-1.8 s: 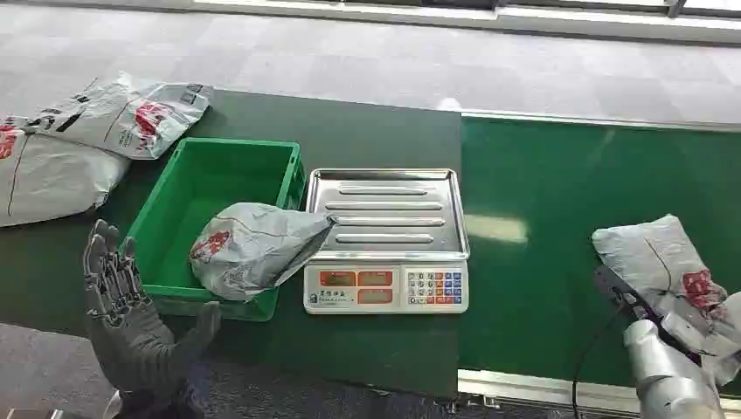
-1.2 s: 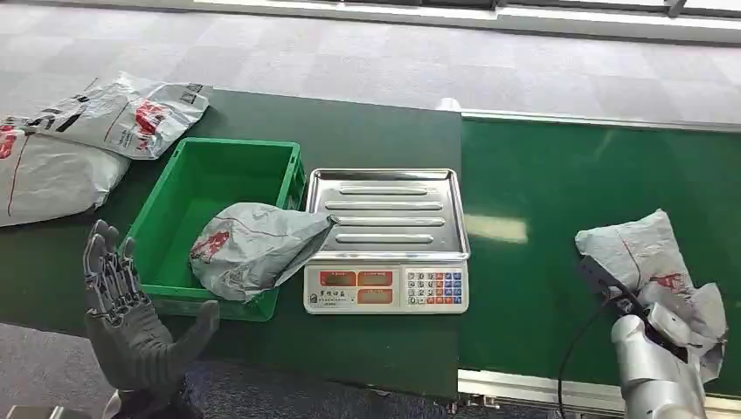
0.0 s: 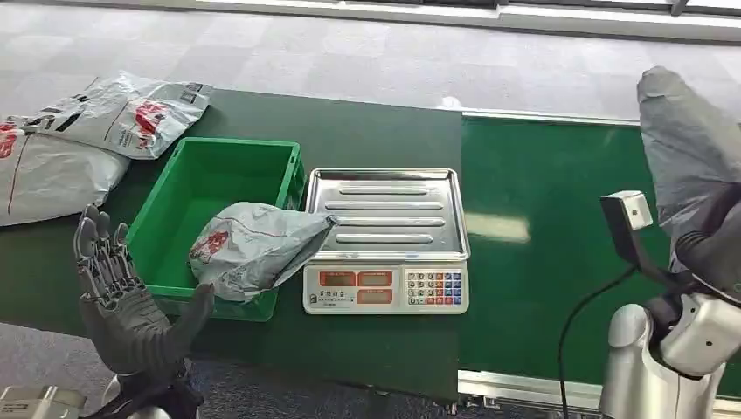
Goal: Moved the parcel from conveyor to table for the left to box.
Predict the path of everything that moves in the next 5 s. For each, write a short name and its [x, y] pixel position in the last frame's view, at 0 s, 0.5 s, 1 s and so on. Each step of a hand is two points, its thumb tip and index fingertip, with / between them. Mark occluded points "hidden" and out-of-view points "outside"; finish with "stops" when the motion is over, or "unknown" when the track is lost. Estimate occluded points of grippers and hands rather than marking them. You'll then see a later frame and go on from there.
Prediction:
grey plastic parcel with red print: [697, 168] [583, 185] [469, 203] [470, 182] [467, 173] [454, 178] [440, 176] [437, 174] [433, 176] [432, 177] [436, 194]
left robot hand: [207, 286]/[123, 225] [211, 288]/[130, 226] [214, 291]/[137, 227] [221, 292]/[142, 230] [226, 292]/[147, 231] [227, 292]/[148, 231] [230, 292]/[151, 231] [237, 292]/[161, 228] [243, 293]/[169, 227] stops
right robot hand: [685, 240]/[727, 192] [551, 224]/[574, 185] [416, 208]/[421, 177] [429, 169]/[433, 141] [438, 147]/[443, 120] [441, 150]/[448, 121] [439, 150]/[447, 122] [434, 148]/[442, 119] [414, 154]/[417, 122] [406, 165]/[403, 131] [435, 181]/[462, 121]

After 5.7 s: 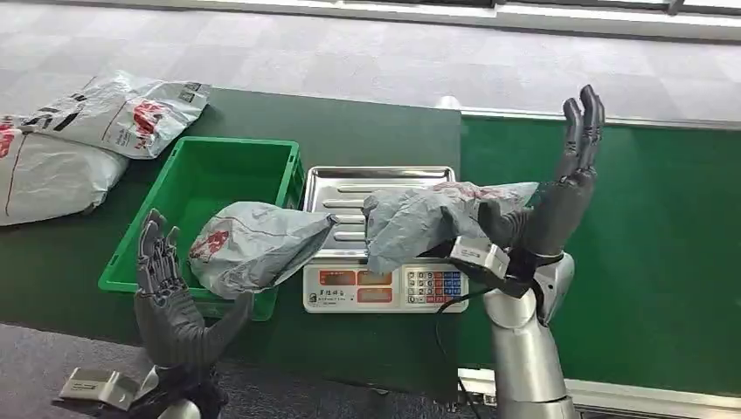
large white parcel with red print: hidden hidden [739, 242] [735, 250] [731, 259] [728, 264] [724, 269] [721, 274] [717, 278] [713, 281] [708, 283]
left robot hand: [248, 294]/[176, 228] [289, 284]/[227, 206] [332, 212]/[318, 124] [354, 210]/[353, 127] [385, 244]/[405, 167] [402, 258]/[427, 181] [416, 265]/[441, 185] [430, 272]/[456, 190] [425, 263]/[449, 184] [419, 266]/[443, 191] [419, 285]/[447, 215]
right robot hand: [486, 205]/[571, 101] [548, 214]/[684, 105] [527, 178]/[674, 120] [521, 172]/[652, 127] [517, 176]/[636, 132] [520, 178]/[636, 135] [524, 180]/[639, 137] [528, 181]/[642, 140] [528, 183]/[639, 143] [526, 184]/[635, 145] [526, 186]/[633, 146]

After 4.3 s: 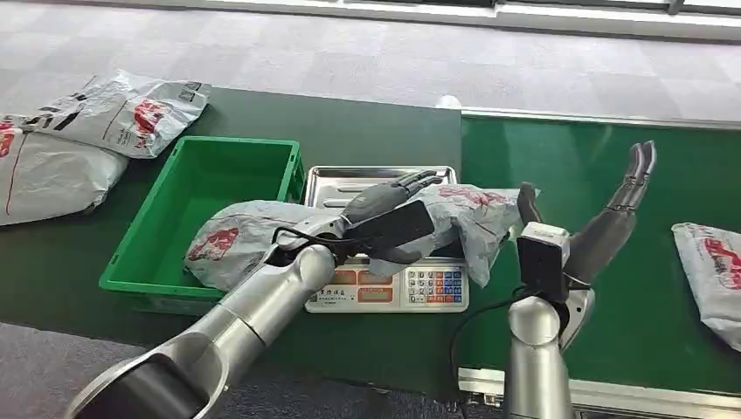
grey plastic parcel with red print: [446, 226] [446, 226] [448, 228] [452, 231] [444, 232] [433, 219] [356, 129] [281, 57] [166, 77] [139, 105] [150, 112]
crumpled grey parcel with red logo: [254, 245] [254, 244] [252, 244] [253, 244] [255, 244] [252, 240] [223, 234] [233, 230] [236, 234] stops
large white parcel with red print: [714, 280] [710, 282] [705, 284] [702, 286] [698, 287] [696, 290] [692, 292] [687, 293] [683, 292] [678, 292] [673, 292]
left robot hand: [419, 256]/[441, 179] [419, 280]/[447, 209] [418, 291]/[448, 223] [408, 277]/[429, 227] [397, 266]/[410, 227] [386, 240]/[396, 206] [312, 129]/[315, 98] [225, 35]/[220, 5] [153, 50]/[135, 15] [145, 79]/[120, 44] [139, 93]/[118, 61]
right robot hand: [527, 184]/[637, 145] [524, 185]/[632, 146] [528, 186]/[635, 147] [533, 186]/[642, 148] [535, 184]/[644, 148] [537, 185]/[646, 150] [543, 188]/[654, 154] [546, 189]/[659, 156] stops

